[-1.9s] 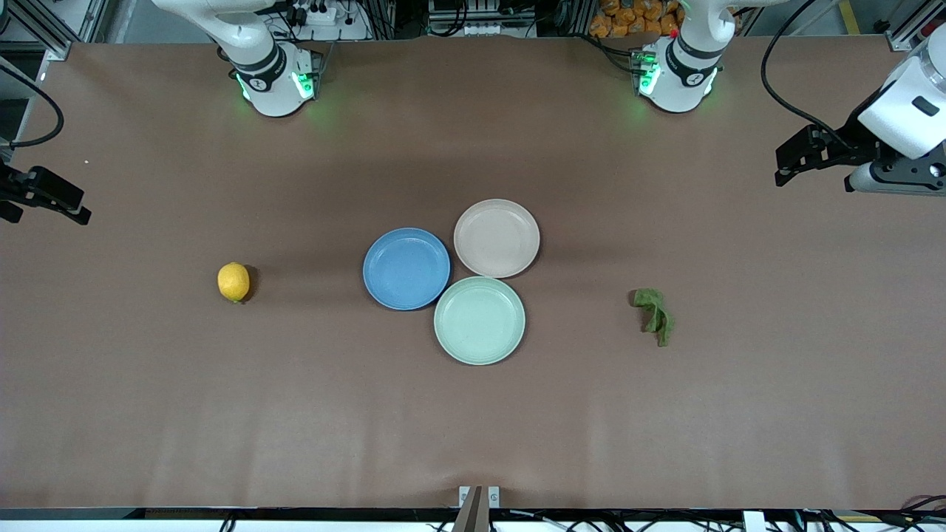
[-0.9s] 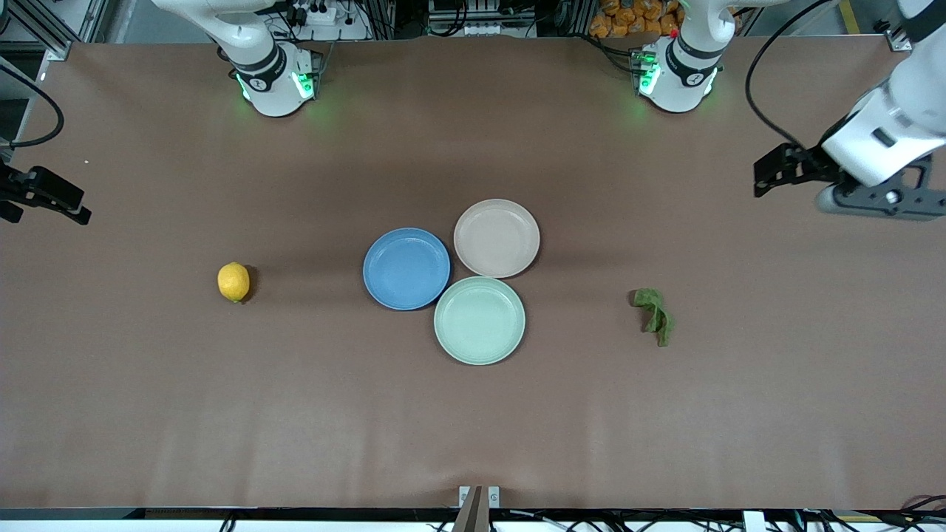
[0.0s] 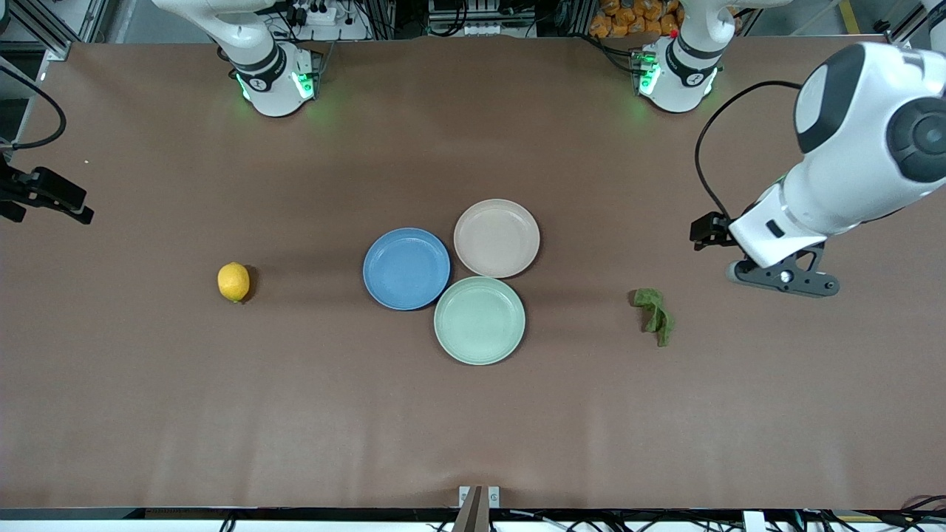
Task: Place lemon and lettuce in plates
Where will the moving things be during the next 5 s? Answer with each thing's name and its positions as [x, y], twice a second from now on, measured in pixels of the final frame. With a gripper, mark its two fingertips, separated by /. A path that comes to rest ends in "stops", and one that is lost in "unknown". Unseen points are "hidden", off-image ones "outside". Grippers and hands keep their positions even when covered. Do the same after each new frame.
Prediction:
robot's left gripper: [698, 247]/[753, 256] [693, 265]/[746, 274] [683, 288]/[731, 296] [665, 301]/[711, 307] [660, 317]/[703, 319] [655, 318]/[696, 319] [654, 316]/[695, 317] [650, 314]/[690, 316] [640, 307]/[680, 310] [638, 304]/[677, 308] [636, 305]/[659, 308]
robot's right gripper: [27, 216]/[89, 218] [50, 224]/[109, 226] [85, 242]/[140, 243] [123, 266]/[172, 267] [154, 275]/[199, 276] [181, 277]/[222, 278] [194, 276]/[233, 277] [199, 277]/[238, 278] [207, 282]/[245, 283] [213, 285]/[251, 286] [220, 289]/[256, 289]

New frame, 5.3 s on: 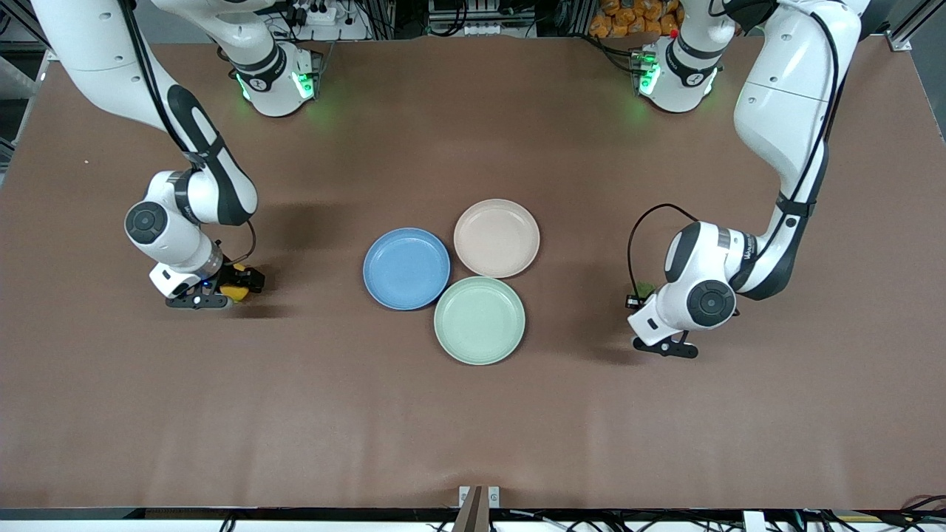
yellow lemon: [234, 282] [234, 282] [234, 282] [235, 285] [244, 285] [276, 282] [328, 272] [369, 263] [389, 263] [402, 265] [402, 269]
green lettuce leaf: [653, 313] [653, 313] [650, 310] [621, 300] hidden hidden hidden hidden hidden hidden hidden
robot's left gripper: [642, 307]/[649, 308] [648, 316]/[649, 316] [643, 315]/[645, 315] [615, 306]/[616, 306] [584, 293]/[585, 293] [575, 290]/[577, 290] [551, 277]/[552, 277] [527, 265]/[529, 265] [518, 266]/[520, 266] [497, 253]/[499, 252] [505, 231]/[506, 231]
robot's right gripper: [220, 289]/[256, 289] [227, 291]/[250, 291] [229, 291]/[251, 291] [229, 293]/[252, 293] [238, 293]/[261, 291] [272, 289]/[295, 286] [318, 279]/[340, 274] [360, 265]/[384, 262] [377, 262]/[401, 260] [393, 262]/[416, 260] [392, 269]/[414, 267]

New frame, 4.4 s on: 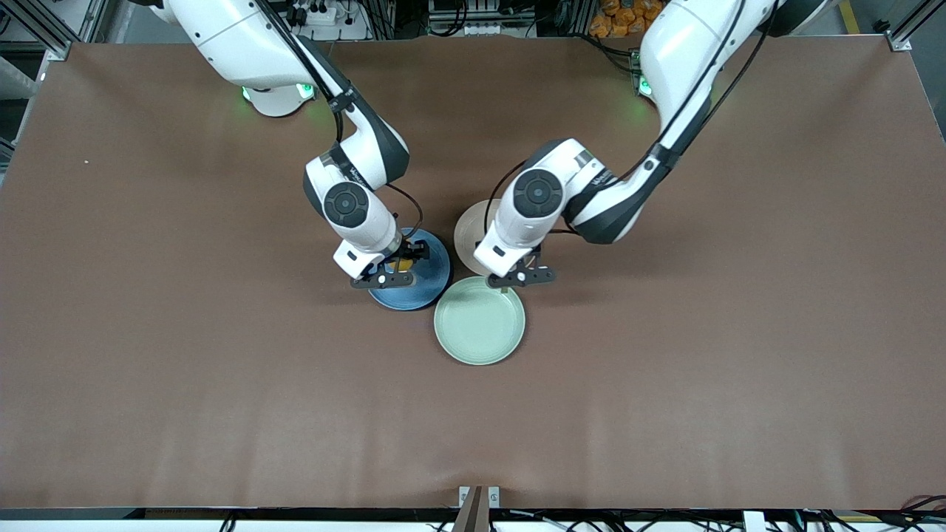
robot's left gripper: [500, 256]/[501, 256] [503, 233]/[505, 233] [500, 224]/[505, 224] [490, 226]/[521, 224] [514, 266]/[555, 259] [564, 307]/[604, 293] [579, 321]/[618, 304] [603, 307]/[645, 299] [629, 262]/[673, 261] [660, 261]/[707, 256] [672, 259]/[720, 253]
robot's right gripper: [391, 261]/[414, 260] [392, 268]/[414, 267] [389, 274]/[414, 273] [387, 277]/[416, 275] [382, 279]/[419, 278] [370, 290]/[409, 289] [337, 303]/[379, 301] [289, 316]/[333, 310] [237, 324]/[284, 318] [202, 320]/[252, 316] [161, 310]/[214, 307]

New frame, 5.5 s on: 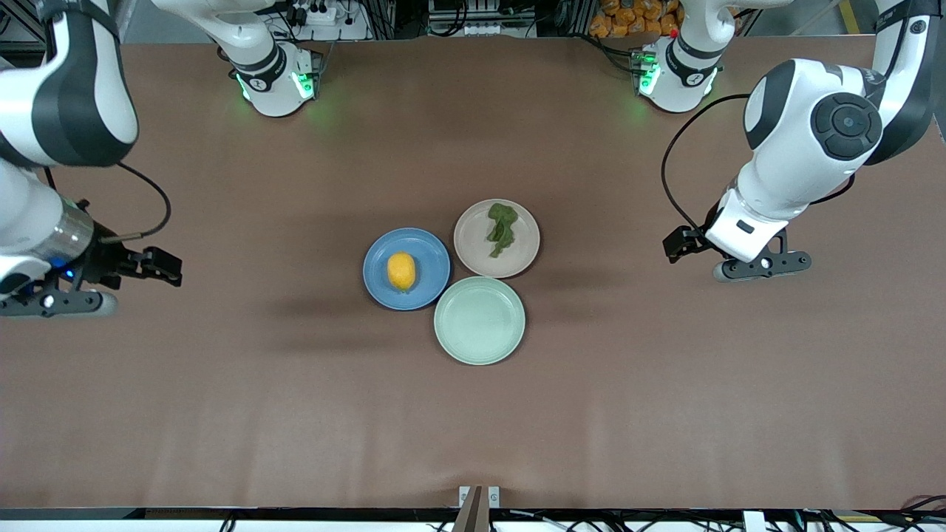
robot's left gripper: [672, 259]/[720, 253] [674, 261]/[722, 255] [677, 255]/[728, 249] [678, 248]/[731, 243] [679, 244]/[732, 240] [686, 247]/[739, 242] [697, 250]/[750, 244] [708, 240]/[764, 238] [741, 218]/[801, 217] [754, 184]/[816, 186] [759, 176]/[823, 178]
robot's right gripper: [121, 284]/[177, 281] [105, 260]/[163, 257] [73, 226]/[135, 224] [61, 218]/[125, 215] [47, 217]/[111, 216] [46, 215]/[106, 218] [46, 215]/[106, 218] [51, 213]/[112, 214] [49, 217]/[110, 218] [45, 223]/[107, 225] [42, 223]/[104, 224]

